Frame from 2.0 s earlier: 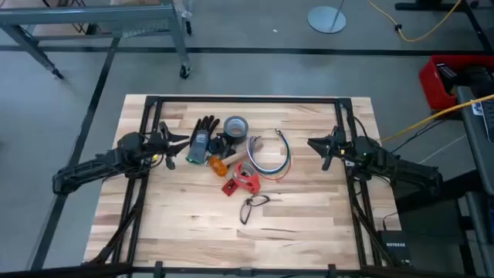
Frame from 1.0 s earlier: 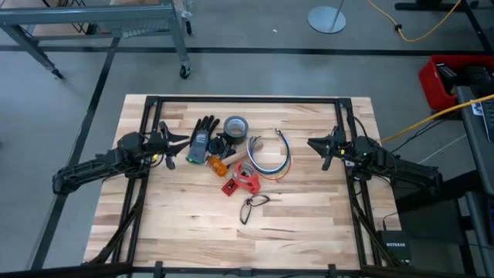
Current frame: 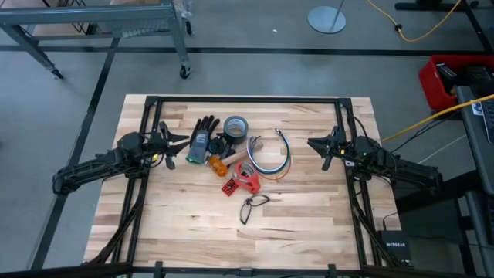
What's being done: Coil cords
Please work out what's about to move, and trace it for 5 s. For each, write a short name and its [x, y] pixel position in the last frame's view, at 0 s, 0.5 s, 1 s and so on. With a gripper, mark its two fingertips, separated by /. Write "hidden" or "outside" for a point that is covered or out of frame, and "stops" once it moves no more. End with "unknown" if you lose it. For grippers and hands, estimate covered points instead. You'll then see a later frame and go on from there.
robot's right gripper: [307, 143]/[308, 141] [307, 143]/[308, 141] [310, 142]/[310, 140] [305, 139]/[306, 137] [289, 137]/[291, 133] [259, 134]/[264, 130] [243, 124]/[249, 120] [242, 127]/[248, 124] [242, 127]/[248, 124] [243, 132]/[248, 130] [242, 130]/[244, 129]

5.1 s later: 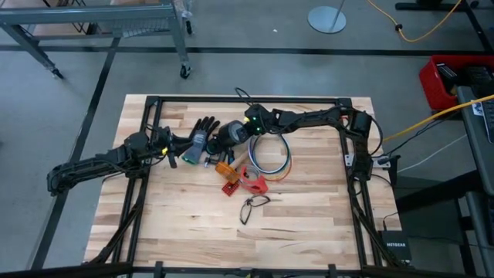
gray duct tape roll: [232, 134] [249, 119] [266, 110] [272, 115] stops
robot's left gripper: [193, 141]/[193, 144] [193, 141]/[193, 144] [193, 141]/[194, 144] [193, 141]/[194, 144] [193, 141]/[194, 144] [193, 141]/[194, 144] [193, 141]/[194, 144] [193, 141]/[194, 144] [193, 141]/[194, 144] [195, 147]/[197, 149] [201, 147]/[203, 148]
robot's right gripper: [242, 129]/[244, 128] [259, 105]/[261, 104] [277, 102]/[279, 101] [278, 110]/[280, 109] [274, 116]/[285, 106] [274, 114]/[286, 104] [250, 117]/[260, 110] [221, 130]/[227, 117] [217, 143]/[224, 130] [214, 149]/[220, 136] [212, 148]/[219, 135]

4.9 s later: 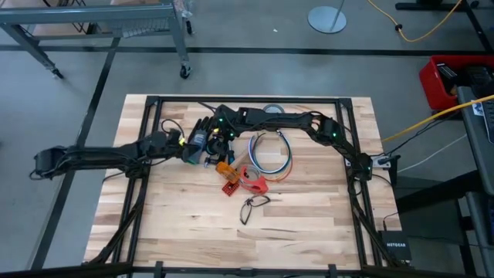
black spool of green wire: [214, 147] [214, 147] [215, 147] [216, 145] [214, 143] [212, 144] [204, 151] [200, 147] stops
robot's left gripper: [200, 147]/[201, 149] [209, 148]/[211, 149] [215, 150]/[215, 150] [215, 149]/[215, 149] [214, 146]/[214, 146] [207, 148]/[207, 148] [198, 155]/[198, 155] [194, 151]/[194, 151] stops
robot's right gripper: [212, 148]/[219, 135] [212, 148]/[219, 135] [215, 149]/[221, 136] [217, 147]/[223, 133] [226, 146]/[231, 133] [218, 149]/[219, 142] [219, 152]/[220, 145] [211, 158]/[211, 151] [213, 155]/[213, 148] [211, 155]/[212, 147] [208, 151]/[210, 143]

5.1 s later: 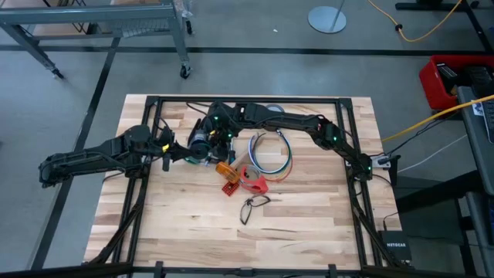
black spool of green wire: [199, 151] [199, 151] [199, 152] [199, 154] [198, 151] [198, 146] [194, 161] [187, 163] [187, 160] [192, 164] [186, 162]
robot's left gripper: [193, 154]/[193, 154] [193, 155]/[193, 155] [193, 155]/[193, 155] [193, 158]/[193, 158] [192, 155]/[192, 155] [191, 145]/[191, 145] [187, 165]/[187, 165] [181, 169]/[181, 169] [184, 149]/[184, 149] [190, 158]/[190, 158] [178, 183]/[178, 183]
robot's right gripper: [208, 151]/[210, 143] [209, 151]/[210, 143] [211, 150]/[212, 150] [211, 145]/[211, 145] [202, 140]/[202, 139] [219, 153]/[219, 153] [234, 153]/[234, 153] [214, 135]/[214, 135] [233, 152]/[233, 152] [253, 149]/[253, 149] [252, 138]/[252, 138]

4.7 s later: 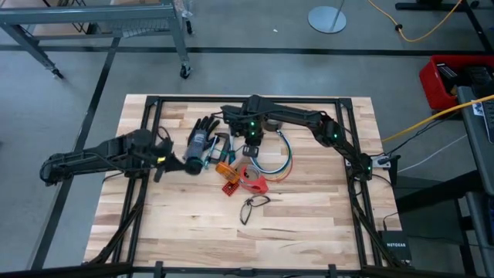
black spool of green wire: [194, 165] [180, 160] [166, 154] [153, 149] [156, 144] [179, 139] [193, 136] [194, 148] [190, 161] [178, 161] [173, 155]
robot's left gripper: [186, 170]/[186, 170] [179, 180]/[179, 180] [159, 165]/[159, 165] [154, 158]/[154, 158] [158, 151]/[158, 151] [184, 143]/[184, 143] [188, 141]/[188, 141] [190, 148]/[190, 148] [184, 172]/[184, 172] [170, 167]/[170, 167] [168, 160]/[168, 160]
robot's right gripper: [254, 146]/[254, 146] [242, 134]/[242, 134] [226, 137]/[226, 137] [228, 152]/[228, 152] [255, 167]/[255, 167] [261, 161]/[261, 161] [265, 139]/[265, 139] [278, 120]/[278, 120] [275, 102]/[275, 102] [264, 117]/[265, 117] [256, 139]/[256, 139]

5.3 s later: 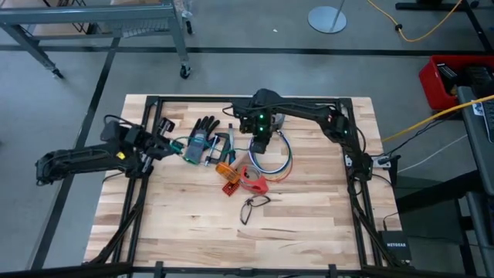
black spool of green wire: [174, 147] [185, 136] [192, 140] [195, 160] [205, 179] [200, 182] [189, 183] [188, 183] [189, 179] [190, 179] [196, 177]
robot's left gripper: [174, 152]/[174, 152] [181, 141]/[181, 141] [185, 144]/[185, 144] [190, 159]/[190, 159] [200, 177]/[200, 177] [192, 181]/[192, 181] [176, 181]/[176, 181] [179, 182]/[179, 182] [179, 176]/[179, 176] [180, 177]/[180, 177] [187, 176]/[187, 176]
robot's right gripper: [263, 148]/[263, 148] [265, 143]/[265, 143] [297, 125]/[297, 125] [302, 135]/[302, 135] [276, 132]/[276, 132] [260, 133]/[260, 133] [254, 140]/[254, 140] [249, 139]/[251, 136] [243, 145]/[243, 140] [231, 140]/[231, 132] [213, 155]/[213, 147]

